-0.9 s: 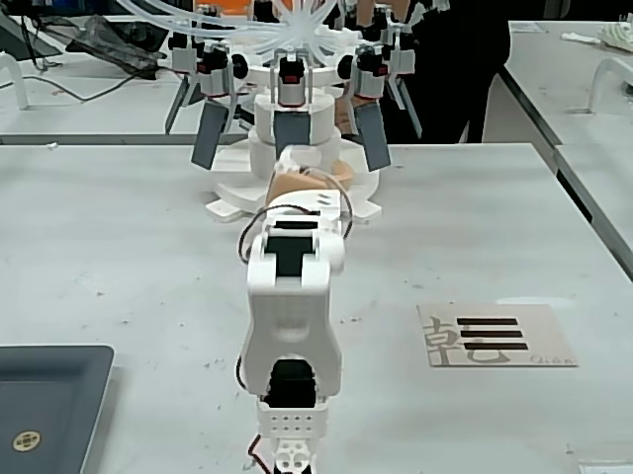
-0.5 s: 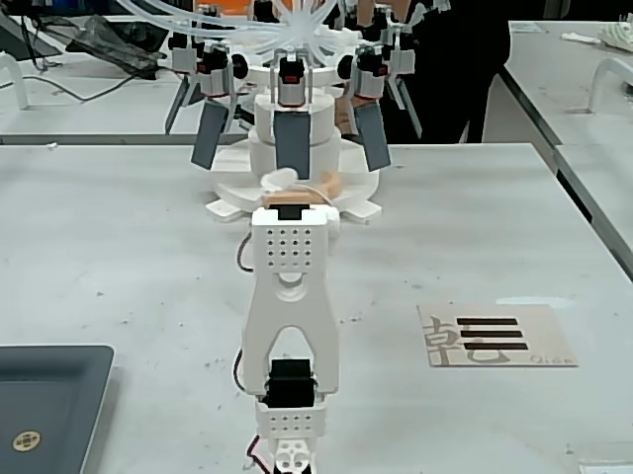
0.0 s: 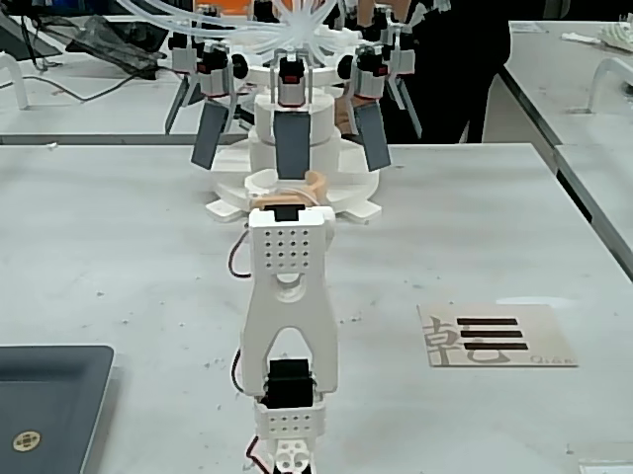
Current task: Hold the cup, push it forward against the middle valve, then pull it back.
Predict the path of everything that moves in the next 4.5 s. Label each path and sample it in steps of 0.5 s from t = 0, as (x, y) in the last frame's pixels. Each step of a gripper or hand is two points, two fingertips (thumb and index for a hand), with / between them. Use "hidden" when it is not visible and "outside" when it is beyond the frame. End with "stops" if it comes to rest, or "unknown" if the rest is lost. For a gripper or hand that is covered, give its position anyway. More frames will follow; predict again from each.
black paper cup: hidden hidden (631, 146) (330, 123) (315, 206) (309, 199) (298, 196) (289, 191) (289, 181) (289, 172)
white and tan robot gripper: (270, 175)/(312, 176) (291, 183)/(337, 186) (296, 187)/(347, 191) (298, 188)/(348, 191) (296, 188)/(348, 192) (290, 184)/(340, 188) (277, 178)/(326, 180) (267, 171)/(315, 173) (268, 164)/(315, 166) (268, 157)/(315, 158)
human hand: outside outside outside (337, 123)/(344, 79) (578, 39)/(582, 17) outside outside outside outside outside

